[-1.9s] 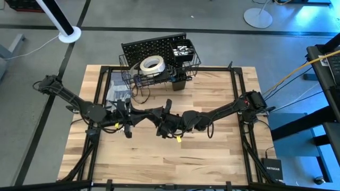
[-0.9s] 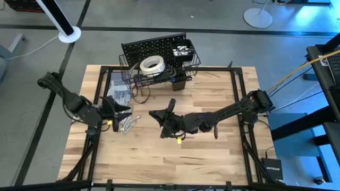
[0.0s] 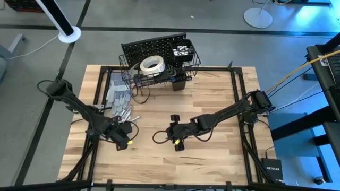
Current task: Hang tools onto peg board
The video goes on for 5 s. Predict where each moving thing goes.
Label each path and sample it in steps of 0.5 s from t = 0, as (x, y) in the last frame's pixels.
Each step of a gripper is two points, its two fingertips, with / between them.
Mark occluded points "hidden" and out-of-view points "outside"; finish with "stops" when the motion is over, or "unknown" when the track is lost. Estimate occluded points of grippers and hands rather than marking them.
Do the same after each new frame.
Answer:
robot's left gripper: (125, 131)/(126, 137) (128, 133)/(131, 138) (128, 135)/(130, 138) (134, 138)/(134, 139) (143, 138)/(143, 138) (148, 135)/(148, 136) (151, 133)/(151, 134) (151, 133)/(151, 134) (152, 132)/(152, 133) (154, 129)/(154, 130) (154, 122)/(154, 123)
robot's right gripper: (166, 138)/(165, 131) (168, 136)/(168, 130) (168, 136)/(168, 130) (167, 137)/(167, 130) (154, 139)/(153, 131) (150, 137)/(148, 132) (151, 137)/(149, 132) (150, 134)/(150, 133) (150, 135)/(149, 133) (158, 131)/(157, 125) (159, 120)/(159, 114)

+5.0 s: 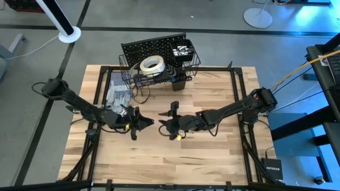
silver socket: hidden hidden hidden (152, 119) (154, 120) (162, 109) (182, 50) stops
robot's left gripper: (154, 122)/(154, 123) (153, 120)/(152, 121) (153, 120)/(152, 121) (153, 120)/(152, 121) (148, 120)/(147, 123) (139, 124)/(140, 128) (139, 125)/(141, 129) (139, 125)/(141, 129) (139, 125)/(141, 129) (137, 125)/(138, 128) (125, 124)/(127, 127)
robot's right gripper: (159, 120)/(159, 114) (154, 122)/(154, 114) (148, 122)/(148, 114) (148, 119)/(148, 116) (150, 119)/(150, 116) (159, 115)/(160, 112) (180, 47)/(183, 44) (181, 46)/(185, 42) (189, 59)/(193, 49) (187, 121)/(188, 111) (178, 132)/(180, 123)

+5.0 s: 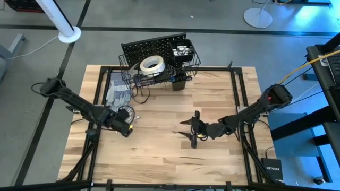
silver socket: hidden hidden hidden hidden (157, 123) (155, 122) (155, 121) (161, 110) (175, 71) (187, 43) (185, 48)
robot's left gripper: (125, 124)/(127, 127) (126, 124)/(128, 126) (127, 125)/(128, 126) (145, 125)/(145, 127) (157, 124)/(158, 126) (156, 123)/(156, 124) (156, 122)/(156, 124) (148, 116)/(148, 121) (144, 115)/(145, 119) stops
robot's right gripper: (178, 132)/(180, 123) (178, 131)/(180, 123) (178, 131)/(180, 123) (176, 127)/(178, 118) (158, 128)/(161, 118) (152, 124)/(154, 115) (151, 122)/(152, 118) (158, 118)/(159, 114) (172, 65)/(175, 60) (182, 45)/(185, 41) (182, 51)/(188, 42)

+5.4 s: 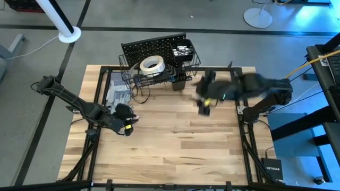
slim silver socket: hidden hidden hidden hidden hidden (151, 126) (155, 127) (155, 127) (155, 127) (166, 94) (180, 47)
robot's left gripper: (137, 116)/(139, 120) (133, 118)/(136, 121) (134, 117)/(137, 120) (135, 118)/(136, 119) (139, 120)/(140, 120) (151, 127)/(152, 129) (156, 127)/(156, 129) (156, 128)/(156, 129) (155, 127)/(155, 130) (145, 125)/(145, 130) (144, 123)/(145, 128)
robot's right gripper: (189, 97)/(191, 85) (187, 115)/(190, 105) (185, 119)/(188, 110) (184, 119)/(187, 110) (183, 120)/(187, 111) (168, 128)/(170, 118) (155, 132)/(155, 121) (152, 131)/(152, 122) (152, 127)/(152, 125) (165, 104)/(166, 100) (180, 48)/(183, 45)

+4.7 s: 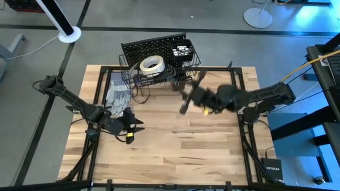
slim silver socket: (171, 81) (180, 48) (181, 50) stops
robot's left gripper: (144, 123)/(145, 128) (144, 123)/(145, 128) (144, 123)/(145, 128) (135, 123)/(137, 127) (129, 120)/(132, 123) (129, 120)/(132, 123) (127, 122)/(129, 125) (130, 123)/(130, 123) (136, 123)/(136, 123) (139, 117)/(140, 120) (145, 120)/(146, 123)
robot's right gripper: (171, 82)/(173, 79) (182, 42)/(184, 39) (179, 45)/(185, 38) (190, 87)/(193, 76) (189, 123)/(190, 114) (181, 128)/(184, 120) stops

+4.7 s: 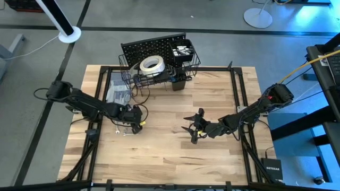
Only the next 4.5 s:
silver combination wrench: hidden hidden hidden hidden (149, 128) (149, 127) (149, 126) (153, 122) (160, 112) (162, 107)
robot's left gripper: (138, 118)/(140, 122) (151, 122)/(152, 125) (154, 128)/(154, 131) (147, 128)/(148, 132) (147, 127)/(148, 132) (146, 124)/(147, 129) (146, 127)/(146, 128) (150, 126)/(150, 127) (159, 114)/(159, 115) (159, 109)/(160, 110)
robot's right gripper: (181, 127)/(184, 119) (181, 126)/(184, 118) (173, 127)/(175, 119) (157, 124)/(157, 122) (158, 126)/(158, 126) (159, 126)/(159, 126) (159, 126)/(159, 126) (176, 121)/(176, 120) (173, 117)/(174, 114) (158, 110)/(160, 106)

